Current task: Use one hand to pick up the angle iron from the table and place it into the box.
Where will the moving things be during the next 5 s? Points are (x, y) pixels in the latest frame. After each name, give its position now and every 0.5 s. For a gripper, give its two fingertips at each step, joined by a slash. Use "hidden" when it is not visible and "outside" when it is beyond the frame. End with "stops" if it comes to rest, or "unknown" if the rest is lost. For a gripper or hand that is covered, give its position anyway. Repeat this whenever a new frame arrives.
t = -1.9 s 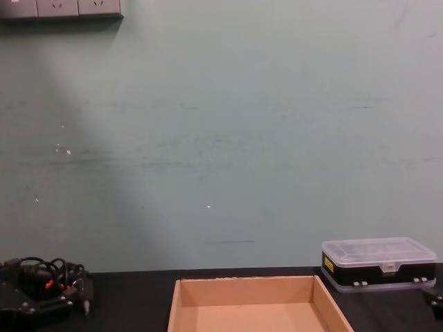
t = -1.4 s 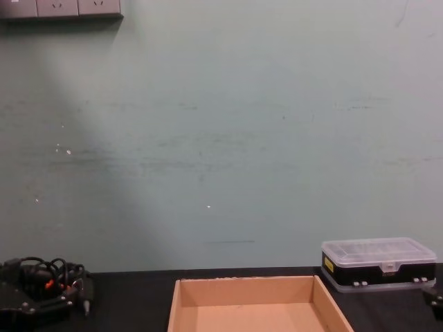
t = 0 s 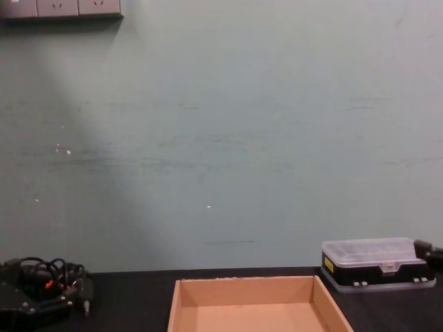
robot's right gripper: (419, 251)/outside (411, 196)/outside (383, 233)/(404, 200) (380, 321)/(391, 275) outside outside outside outside outside outside outside

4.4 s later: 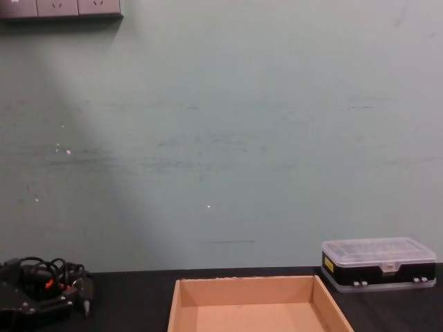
silver angle bracket: hidden hidden hidden (314, 287) (293, 297) (289, 307) (298, 311) (302, 312) stops
robot's right gripper: outside outside (343, 314)/(344, 310) (316, 258)/(317, 256) (294, 272)/(295, 270) (289, 283)/(291, 280) (288, 289)/(294, 278) (282, 287)/(299, 261) (283, 237)/(312, 208) (287, 219)/(318, 193) (286, 290)/(313, 255)

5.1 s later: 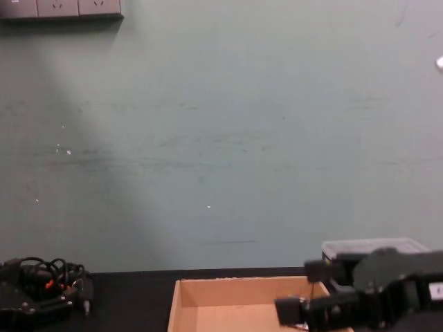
silver angle bracket: hidden hidden hidden hidden hidden hidden hidden hidden hidden (262, 298) (289, 311)
robot's right gripper: (282, 311)/(309, 271) outside/(307, 331) outside outside outside outside outside outside outside (267, 281)/(271, 277) (294, 297)/(298, 293)

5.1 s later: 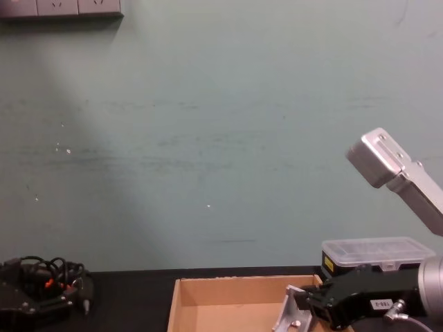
silver angle bracket: (294, 314) (307, 324) (313, 326) stops
robot's right gripper: (299, 300)/(302, 296) (304, 305)/(312, 297) (295, 311)/(318, 288) (288, 293)/(324, 260) (292, 244)/(323, 213) (325, 267)/(337, 224) outside/(329, 324) outside outside outside outside

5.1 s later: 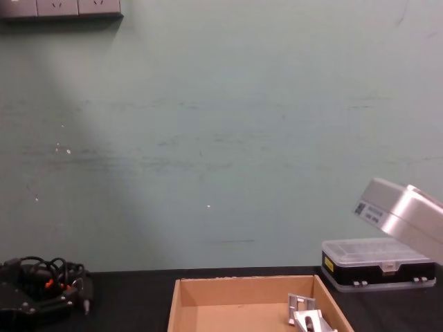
silver angle bracket: hidden hidden hidden hidden hidden (255, 320) (233, 301) (228, 310) hidden hidden (235, 329)
robot's right gripper: outside outside outside outside outside (252, 329)/(257, 301) (240, 306)/(250, 284) (232, 315)/(243, 293) (221, 330)/(240, 296) (216, 326)/(245, 282) (276, 272)/(314, 234)

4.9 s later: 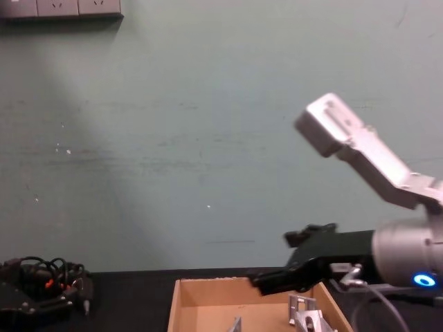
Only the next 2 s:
robot's right gripper: (252, 279)/(289, 240) (348, 268)/(393, 232) (366, 274)/(413, 238) (364, 274)/(410, 238) (363, 274)/(409, 238)

